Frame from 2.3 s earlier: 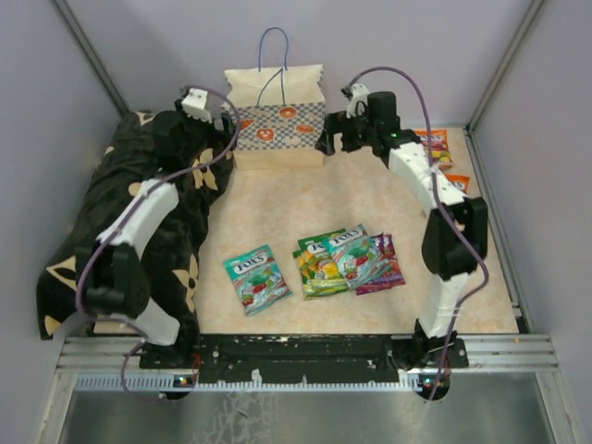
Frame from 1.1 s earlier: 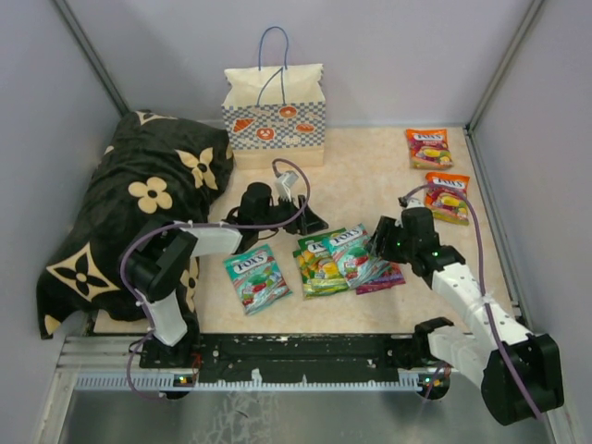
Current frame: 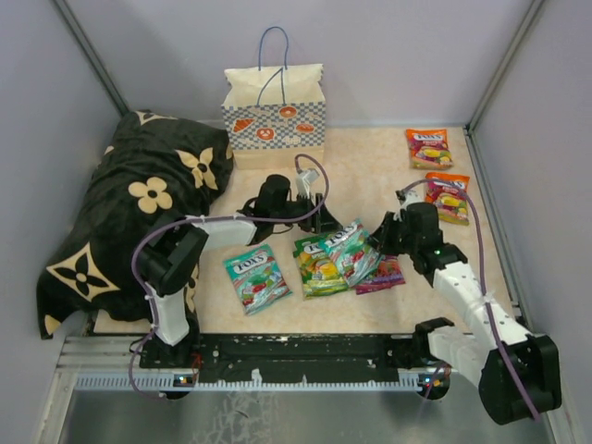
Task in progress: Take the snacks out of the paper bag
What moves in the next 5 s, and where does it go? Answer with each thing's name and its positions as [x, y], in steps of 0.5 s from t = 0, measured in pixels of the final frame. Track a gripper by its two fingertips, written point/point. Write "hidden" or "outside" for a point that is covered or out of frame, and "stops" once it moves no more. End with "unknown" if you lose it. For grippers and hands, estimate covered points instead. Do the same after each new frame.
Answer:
teal Fox's candy bag: [352, 253] [350, 181] [357, 151] [364, 156] [375, 154] stops
robot's left gripper: [332, 224]/[342, 227] [267, 199]/[286, 199] [245, 253]/[267, 251] [243, 264]/[265, 260] [241, 265]/[264, 262] [243, 267]/[266, 264] [247, 252]/[272, 249] [240, 218]/[267, 216] [228, 269]/[249, 259] [228, 287]/[247, 274] [239, 283]/[248, 275]
robot's right gripper: [368, 239]/[369, 239] [367, 172]/[368, 172] [368, 142]/[368, 142] [380, 150]/[380, 150] [387, 132]/[402, 143] [376, 129]/[376, 130] [365, 143]/[379, 148] [304, 171]/[328, 166] [280, 258]/[294, 253] [273, 282]/[284, 279] [274, 278]/[280, 277]

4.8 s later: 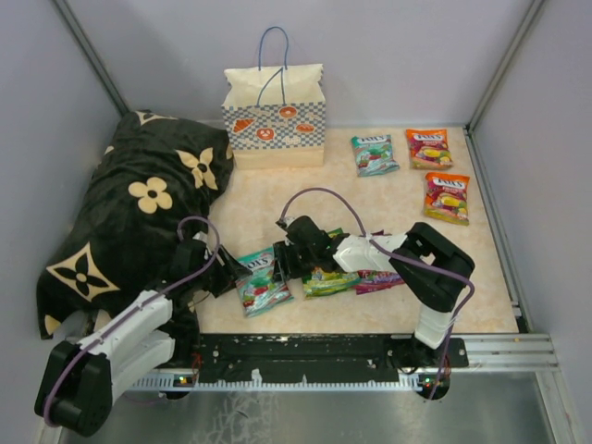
teal Fox's candy bag: [262, 281] [257, 280] [263, 241] [305, 184] [362, 196] [378, 198] [376, 197] [377, 199] [379, 202] stops
green Fox's candy bag: [327, 260] [327, 260] [327, 260] [327, 260] [327, 260] [327, 260] [327, 260] [327, 260] [327, 260] [327, 260] [315, 248]
robot's left gripper: [237, 285]/[251, 273] [239, 280]/[242, 278] [237, 256]/[237, 255] [286, 182]/[287, 182] [358, 191]/[359, 191] [366, 197]/[366, 197] [363, 188]/[363, 188] [360, 202]/[372, 198] [305, 201]/[322, 200] [295, 266]/[303, 265] [303, 264]/[309, 263]
robot's right gripper: [272, 280]/[282, 277] [275, 276]/[277, 276] [272, 258]/[273, 258] [323, 186]/[324, 186] [389, 200]/[389, 200] [394, 207]/[395, 207] [392, 193]/[392, 193] [387, 196]/[403, 206] [366, 180]/[384, 185] [344, 235]/[353, 236] [340, 243]/[348, 243]

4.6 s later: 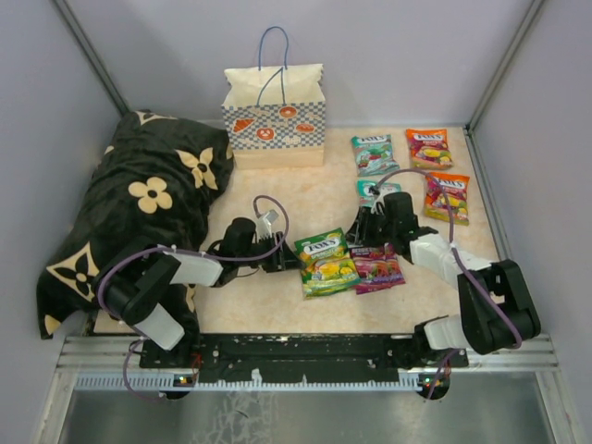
green Fox's candy bag: [327, 260] [310, 243] [294, 226] [272, 209] [255, 205] stops
green Fox's candy bag: [319, 270] [319, 270] [319, 270] [319, 270] [319, 270] [319, 270] [319, 270] [317, 268] [289, 266] [267, 276] [255, 274]
robot's left gripper: [299, 267]/[306, 266] [304, 265]/[308, 264] [302, 251]/[302, 251] [246, 203]/[246, 203] [226, 195]/[227, 195] [243, 212]/[263, 208] [293, 265]/[303, 263] [304, 265]/[304, 265] [271, 258]/[271, 258] [247, 271]/[247, 271] [231, 268]/[240, 268]
robot's right gripper: [344, 237]/[352, 238] [340, 244]/[345, 244] [334, 236]/[334, 236] [287, 200]/[287, 200] [268, 192]/[269, 193] [297, 191]/[316, 192] [332, 236]/[353, 235] [335, 235]/[357, 233] [326, 245]/[347, 242] [294, 258]/[306, 257] [273, 270]/[284, 268]

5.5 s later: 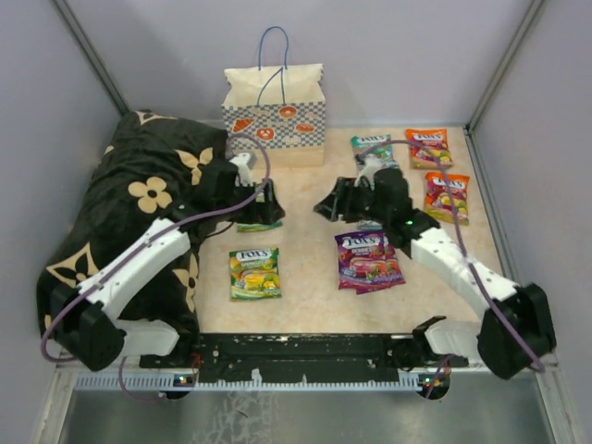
purple Fox's candy bag: [363, 260] [363, 260] [363, 260] [362, 258] [361, 255] [360, 251] [324, 198] [313, 201] stops
robot's left gripper: [257, 212]/[284, 214] [325, 245]/[341, 248] [332, 256]/[344, 257] [339, 264]/[347, 264] [342, 266]/[346, 266] [341, 255]/[341, 255] [304, 197]/[304, 197] [298, 200]/[298, 200] [292, 206]/[308, 207] [276, 202]/[300, 207] [248, 262]/[278, 262]
robot's right gripper: [315, 208]/[329, 207] [371, 240]/[383, 244] [378, 245]/[389, 250] [377, 251]/[384, 255] [377, 252]/[381, 254] [379, 246]/[380, 246] [345, 193]/[345, 193] [329, 198]/[330, 198] [324, 193]/[336, 198] [370, 186]/[396, 196] [371, 255]/[400, 265]

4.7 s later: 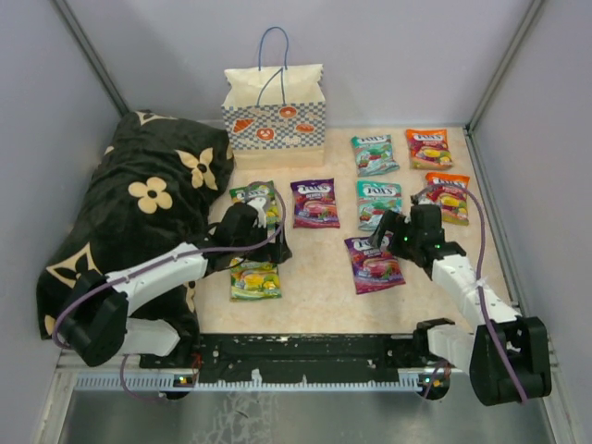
purple Fox's candy bag: [375, 264] [374, 264] [363, 261] [349, 258] [341, 260] [334, 265] [327, 269] [323, 271] [320, 273] stops
robot's left gripper: [264, 249]/[290, 252] [238, 264]/[270, 263] [238, 273]/[268, 273] [238, 269]/[268, 270] [241, 258]/[272, 262] [236, 279]/[266, 282] [236, 275]/[266, 278] [244, 253]/[274, 259] [296, 212]/[320, 225] [290, 213]/[315, 228] [289, 215]/[314, 229]
robot's right gripper: [370, 239]/[398, 249] [369, 254]/[398, 263] [359, 263]/[390, 269] [337, 272]/[368, 273] [341, 246]/[369, 246] [332, 253]/[359, 251] [313, 270]/[339, 263] [303, 269]/[334, 261] [425, 181]/[442, 193] [442, 193]/[449, 197] [444, 179]/[454, 185]

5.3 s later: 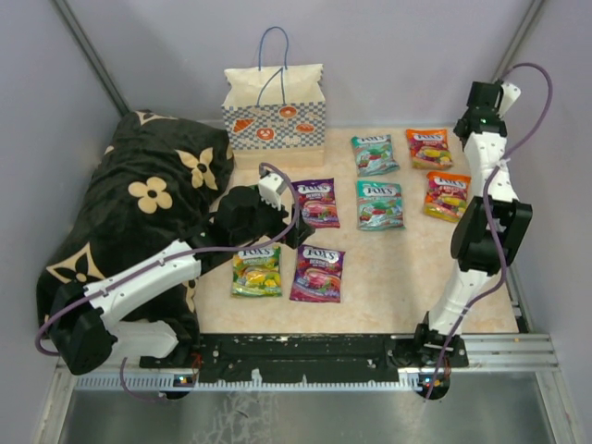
orange Fox's candy bag: [447, 197] [447, 197] [448, 197] [442, 199] [440, 203] stops
robot's right gripper: [467, 133]/[472, 137] [451, 182]/[455, 184] [445, 191]/[449, 192] [431, 190]/[439, 192] [438, 174]/[449, 178] [434, 190]/[461, 203] [449, 180]/[469, 202] [438, 193]/[454, 215] [436, 199]/[448, 222] [434, 202]/[439, 228] [434, 202]/[437, 228]

